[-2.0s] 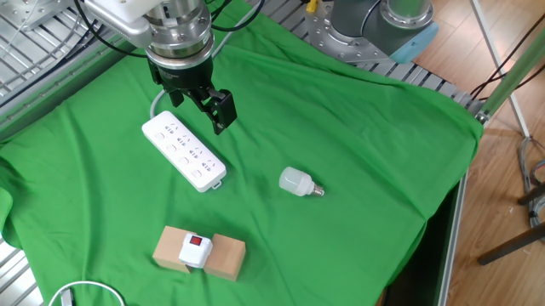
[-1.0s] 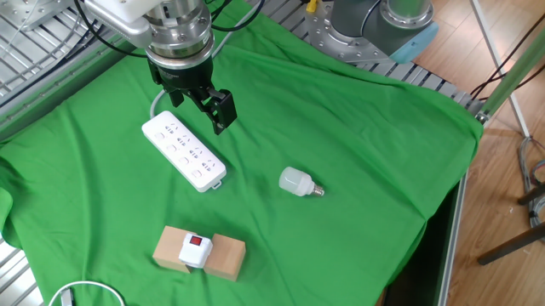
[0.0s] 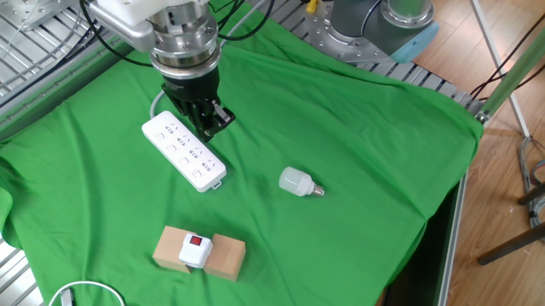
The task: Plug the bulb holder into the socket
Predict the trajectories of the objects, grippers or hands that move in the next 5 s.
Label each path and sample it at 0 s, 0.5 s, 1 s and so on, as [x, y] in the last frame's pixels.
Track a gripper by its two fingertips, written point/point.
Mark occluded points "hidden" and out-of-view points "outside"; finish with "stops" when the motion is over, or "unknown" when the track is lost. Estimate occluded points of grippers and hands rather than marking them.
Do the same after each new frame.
gripper: [216, 143]/[196, 130] [216, 145]/[196, 131] [218, 134]/[197, 121] [221, 133]/[199, 121] [220, 168]/[198, 155] [207, 191]/[185, 177] [206, 197]/[182, 185] [194, 222]/[170, 209] [192, 237]/[168, 223] [203, 239]/[171, 224] [205, 256]/[170, 241]

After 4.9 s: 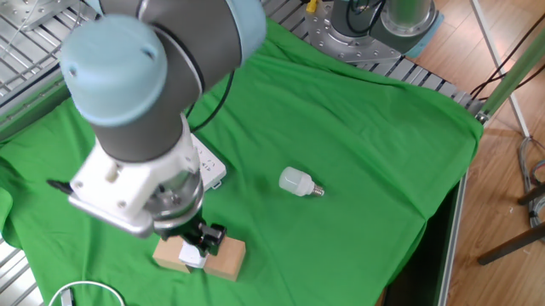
gripper: [205, 250]/[171, 235] [204, 258]/[170, 243] [211, 253]/[177, 239] [211, 249]/[177, 236] [213, 249]/[181, 236] [214, 251]/[183, 239] [214, 251]/[185, 239] stops

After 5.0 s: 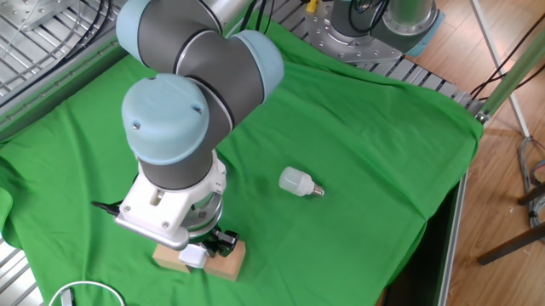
white bulb holder with red switch: [195, 251] [195, 251] [195, 251] [195, 251] [195, 251] [195, 252] [194, 253] [193, 254] [194, 254] [191, 252] [183, 242]
gripper: [215, 252]/[187, 241] [213, 252]/[186, 241] [213, 253]/[186, 241] [215, 252]/[189, 240] [216, 252]/[189, 240] [214, 252]/[188, 240] [210, 253]/[188, 242] [210, 255]/[187, 243] [214, 256]/[191, 245] [211, 253]/[186, 242] [204, 243]/[178, 233]

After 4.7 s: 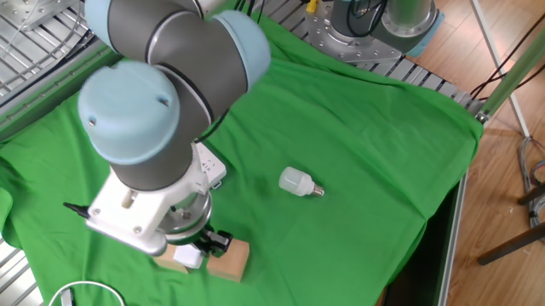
white bulb holder with red switch: [190, 252] [179, 236] [168, 221] [151, 204] [144, 185] [140, 166] [149, 163] [162, 160] [185, 156] [188, 152] [190, 149]
gripper: [209, 251]/[184, 241] [198, 234]/[173, 224] [189, 221]/[163, 210] [173, 218]/[151, 202] [165, 183]/[145, 169] [157, 174]/[138, 159] [156, 172]/[137, 158] [179, 170]/[162, 154] [200, 166]/[184, 151] [208, 157]/[192, 142] [207, 154]/[191, 140]

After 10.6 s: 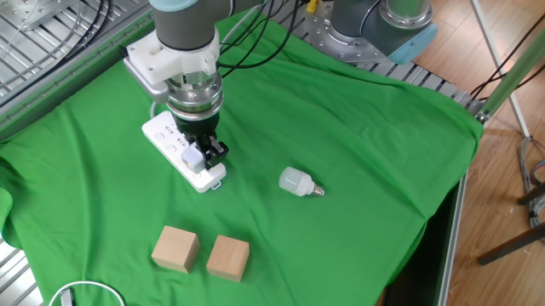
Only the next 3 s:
gripper: [210, 167]/[196, 152] [209, 168]/[195, 153] [208, 171]/[194, 156] [206, 179]/[194, 164] [210, 169]/[195, 155] [214, 163]/[186, 142] [211, 141]/[205, 136]

